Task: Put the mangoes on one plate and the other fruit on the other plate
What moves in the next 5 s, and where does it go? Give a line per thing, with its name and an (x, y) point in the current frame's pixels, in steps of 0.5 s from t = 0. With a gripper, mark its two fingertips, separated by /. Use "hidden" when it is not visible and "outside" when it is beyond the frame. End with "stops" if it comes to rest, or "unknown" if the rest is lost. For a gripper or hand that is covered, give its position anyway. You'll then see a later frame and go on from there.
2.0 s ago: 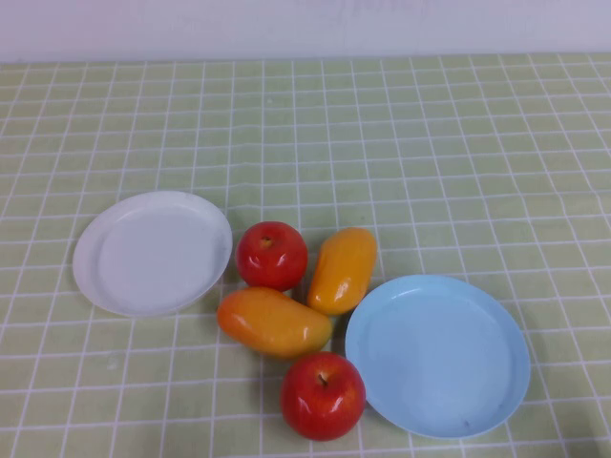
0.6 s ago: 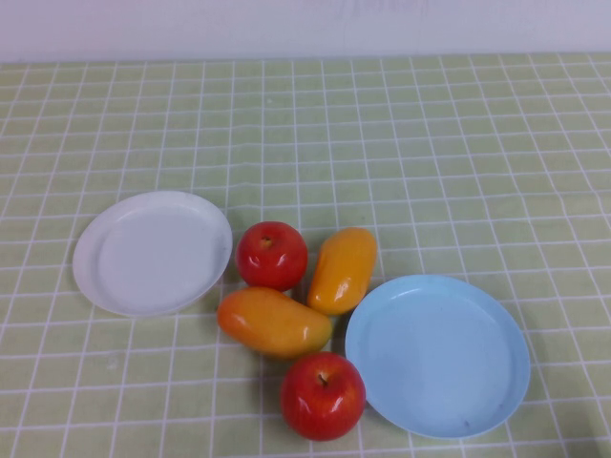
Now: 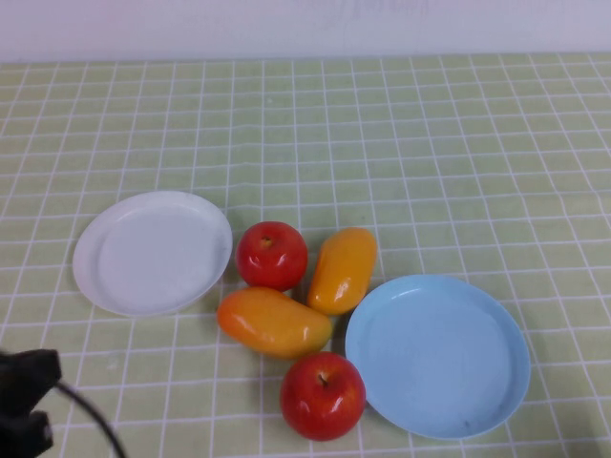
large red apple: (323, 396) (323, 396) (323, 396) (323, 396) (323, 396) (321, 379) (318, 359) (316, 338) (236, 300) (155, 261) (121, 271)
robot's left gripper: (46, 366)/(46, 366) (172, 316)/(172, 316) (308, 386)/(308, 386) (309, 361)/(332, 437) (335, 354)/(334, 432) (332, 356)/(327, 430) (337, 358)/(334, 421) (320, 304)/(328, 369) (108, 222)/(154, 246) (89, 218)/(143, 240) (143, 188)/(199, 212)

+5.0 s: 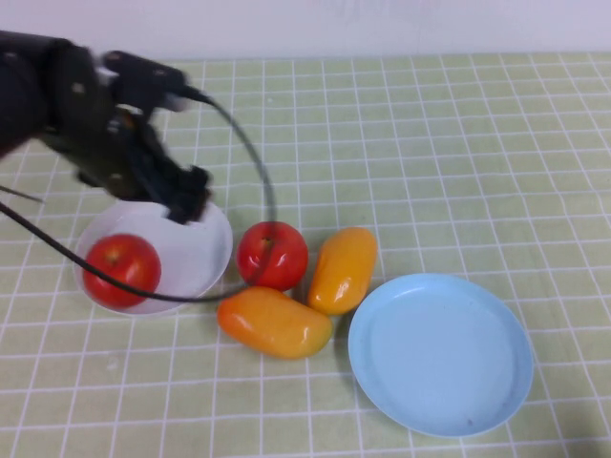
large red apple: (121, 271) (144, 277) (135, 276) (125, 265) (129, 254) (123, 257) (115, 259) (118, 255) stops
small red apple: (272, 256) (272, 256) (274, 254) (270, 247) (236, 230) (191, 223) (185, 225) stops
robot's left gripper: (143, 188)/(199, 212) (249, 207)/(296, 238) (255, 225)/(300, 255) (258, 230)/(297, 257) (231, 175)/(272, 204) (177, 202)/(220, 227) (137, 173)/(192, 201) (149, 165)/(151, 166) (76, 229)/(77, 229) (69, 260)/(69, 260) outside

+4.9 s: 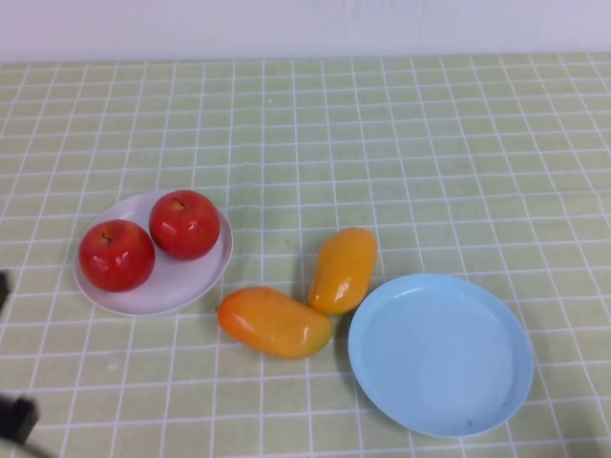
robot's left gripper: (1, 281)/(1, 281) outside outside stops
robot's right gripper: outside outside outside outside outside outside outside outside (479, 378)/(479, 378) (267, 342)/(301, 301) (244, 346)/(269, 289)

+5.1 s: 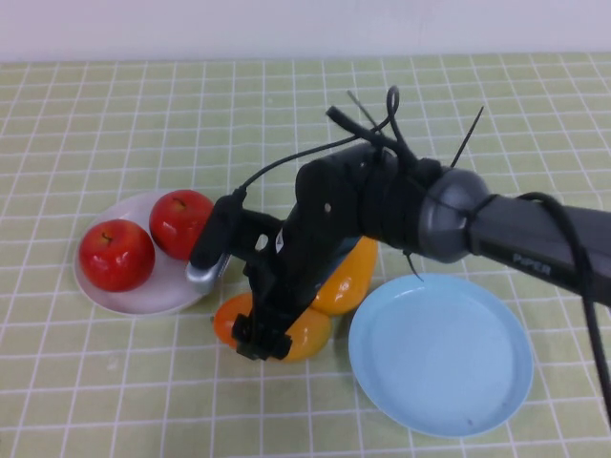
red-tipped orange mango: (271, 326) (330, 330) (389, 333) (421, 337) (414, 343) (406, 349) (401, 352) (409, 354) stops
yellow-orange mango: (343, 271) (343, 271) (343, 271) (343, 271) (343, 271) (343, 271) (344, 273) (369, 260) (458, 307) (492, 335) (480, 339)
light blue plate: (441, 355) (441, 355) (441, 355) (441, 355) (441, 355) (441, 355) (441, 355) (449, 360) stops
robot's right gripper: (247, 350)/(270, 293) (251, 349)/(276, 307) (342, 301)/(395, 279) (380, 347)/(432, 335) (380, 355)/(443, 344) (330, 257)/(394, 258) (308, 273)/(367, 277) (330, 270)/(378, 266) (444, 295)/(502, 282) (455, 341)/(513, 330) (459, 333)/(525, 321)

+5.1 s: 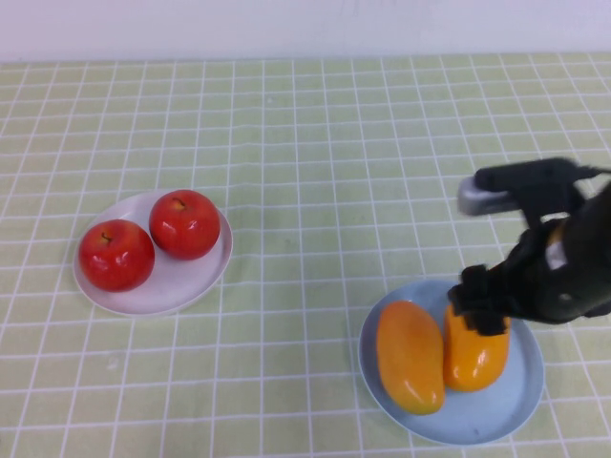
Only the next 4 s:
robot's right gripper: (472, 318)/(534, 308) outside outside outside outside outside outside stops

